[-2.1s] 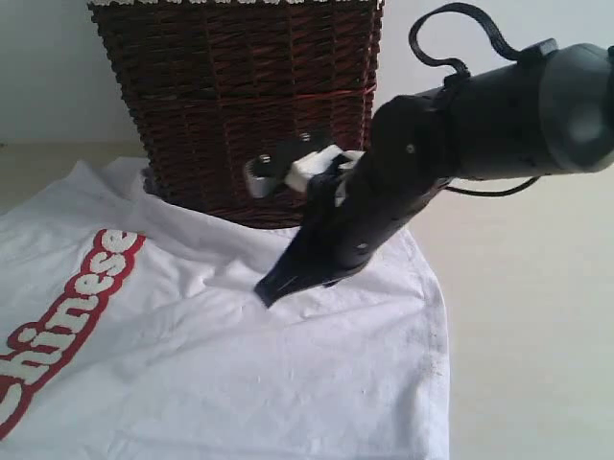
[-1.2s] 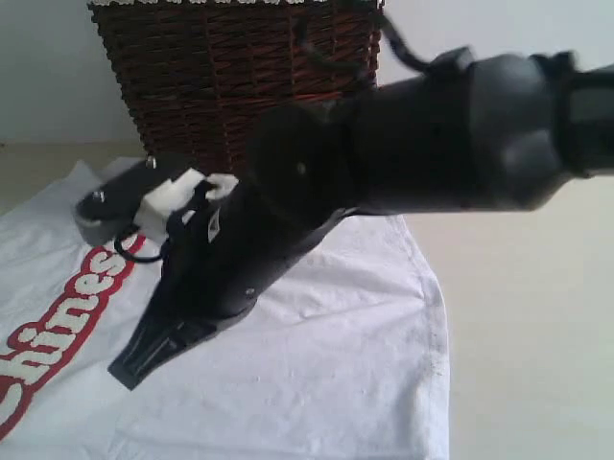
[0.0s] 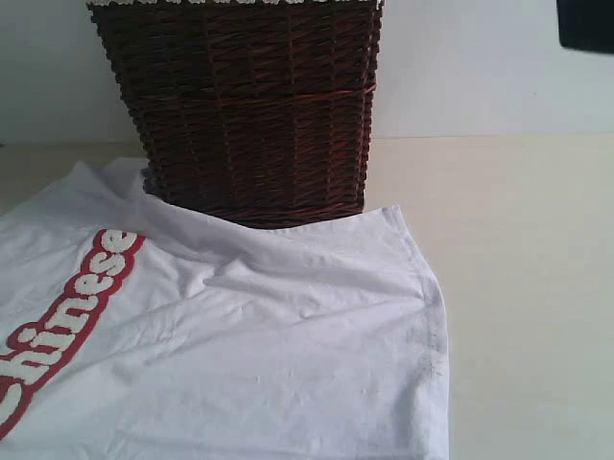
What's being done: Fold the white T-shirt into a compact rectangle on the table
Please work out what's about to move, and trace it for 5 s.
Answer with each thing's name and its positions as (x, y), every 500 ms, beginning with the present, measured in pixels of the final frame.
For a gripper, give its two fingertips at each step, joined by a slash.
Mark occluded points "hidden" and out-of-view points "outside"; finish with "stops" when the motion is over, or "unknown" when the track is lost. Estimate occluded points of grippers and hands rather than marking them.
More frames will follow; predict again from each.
robot's right gripper: (550, 35)/(550, 35) (589, 51)/(589, 50) (590, 22)/(591, 22) (593, 33)/(593, 33) (598, 53)/(599, 53) (587, 85)/(588, 85) (589, 91)/(589, 90) (584, 107)/(584, 106) (561, 139)/(589, 103) (445, 281)/(498, 176) (413, 311)/(474, 219)

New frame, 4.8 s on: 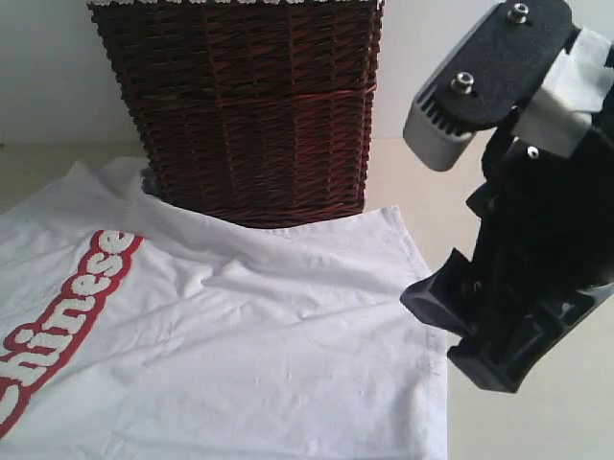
robot's right gripper: (415, 308)/(476, 216) (388, 345)/(458, 239) (484, 436)/(492, 303) (427, 407)/(441, 302) (422, 392)/(427, 301) (428, 389)/(427, 302) (420, 396)/(419, 309) (424, 399)/(420, 311) (426, 403)/(422, 315) (418, 402)/(417, 314) (415, 405)/(418, 318)

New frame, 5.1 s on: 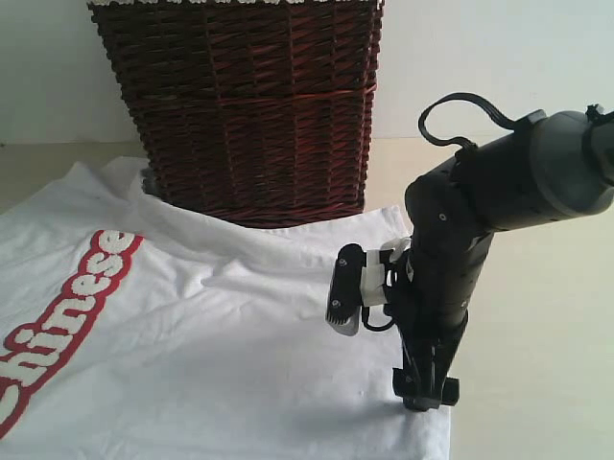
white T-shirt with red lettering: (208, 333) (208, 333) (208, 333) (208, 333) (208, 333) (208, 333) (208, 333) (208, 333) (207, 332) (206, 329) (197, 280)
robot's right gripper: (416, 407)/(419, 320) (416, 406)/(419, 319) (423, 403)/(425, 345) (423, 364)/(423, 362) (421, 355)/(421, 353) (420, 354)/(420, 352) (417, 350)/(417, 348) (417, 350)/(417, 348) (416, 349)/(416, 347) (414, 339)/(414, 337) (418, 236)/(419, 233)

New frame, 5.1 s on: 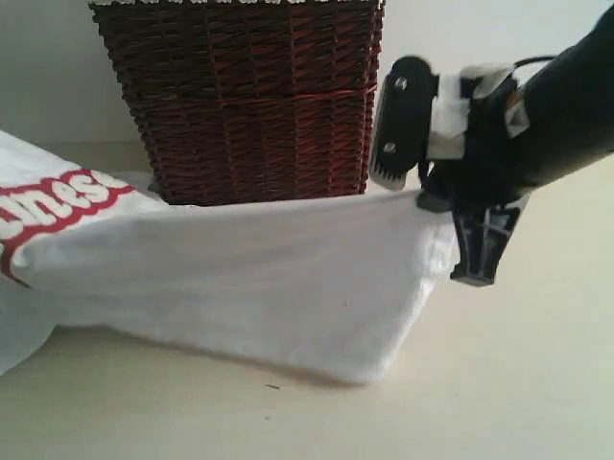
white T-shirt with red lettering: (195, 267) (259, 208) (302, 222) (281, 294) (211, 293) (187, 296) (184, 297) (184, 297) (184, 297) (184, 298) (180, 310)
robot's right gripper: (428, 202)/(428, 199) (550, 55)/(552, 51) (602, 30)/(605, 26) (476, 272)/(477, 269) (342, 190)/(343, 188) (323, 137)/(354, 107) (387, 152)/(387, 151) (420, 111)/(421, 110) (439, 77)/(439, 77) (434, 79)/(434, 79) (436, 84)/(436, 84)

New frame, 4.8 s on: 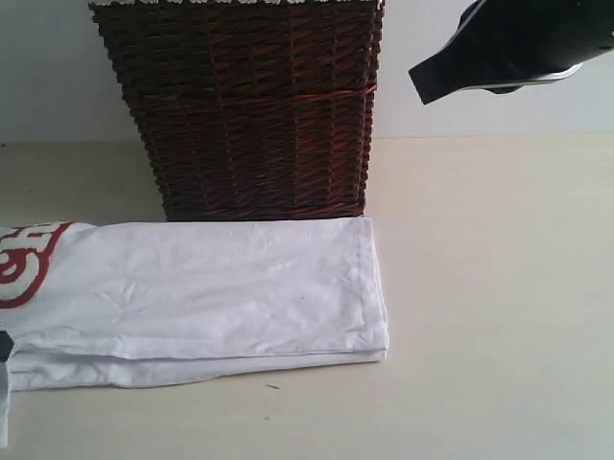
white T-shirt with red lettering: (182, 299) (177, 327) (177, 327) (184, 335) (192, 339) (200, 342) (203, 343) (198, 341) (191, 337) stops
robot's left gripper: outside outside (117, 310)/(117, 310) (190, 360)/(191, 360) (273, 314)/(273, 314) (378, 358)/(378, 358) (355, 297)/(356, 298) (120, 287)/(121, 287) (28, 282)/(29, 282) (1, 308)/(2, 308) (94, 295)/(95, 295)

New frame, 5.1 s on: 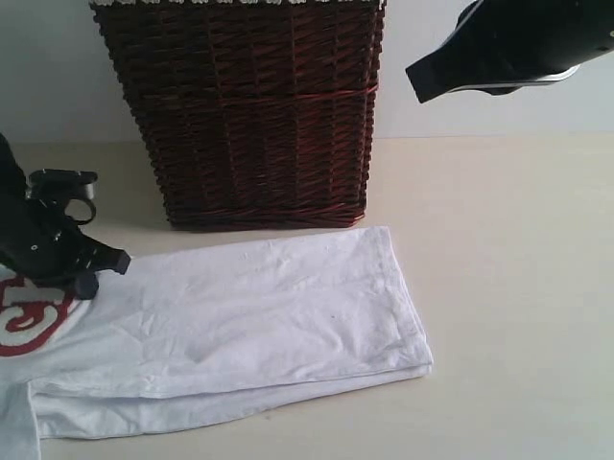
white T-shirt with red lettering: (189, 334) (189, 334) (194, 336) (199, 337) stops
robot's left gripper: (95, 294)/(95, 294) (184, 259)/(185, 259) (334, 340)/(335, 340) (368, 315)/(369, 316) (61, 302)/(62, 303) outside outside outside outside outside (58, 271)/(34, 308)
robot's right gripper: (430, 82)/(431, 82) (429, 83)/(430, 82) (428, 83)/(429, 83) (430, 90)/(430, 90) (428, 99)/(435, 95) (429, 104)/(436, 101) (425, 105)/(432, 102) (424, 105)/(432, 102) (423, 106)/(431, 102) stops

